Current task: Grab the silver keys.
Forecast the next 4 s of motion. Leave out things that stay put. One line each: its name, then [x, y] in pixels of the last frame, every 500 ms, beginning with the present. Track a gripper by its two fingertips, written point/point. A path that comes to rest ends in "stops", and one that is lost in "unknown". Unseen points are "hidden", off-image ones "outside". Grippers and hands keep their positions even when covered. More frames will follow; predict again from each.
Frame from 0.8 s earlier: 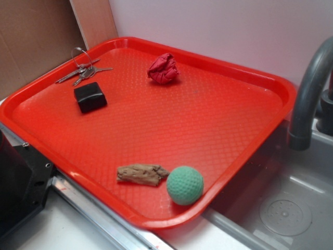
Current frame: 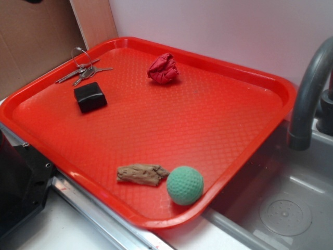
robot's right gripper: outside [31, 1]/[64, 10] [42, 6]/[77, 15] [54, 19]/[92, 19] [58, 42]/[94, 40] [65, 46]/[100, 43] [68, 47]/[102, 45] [81, 52]/[112, 49] [91, 56]/[106, 55]

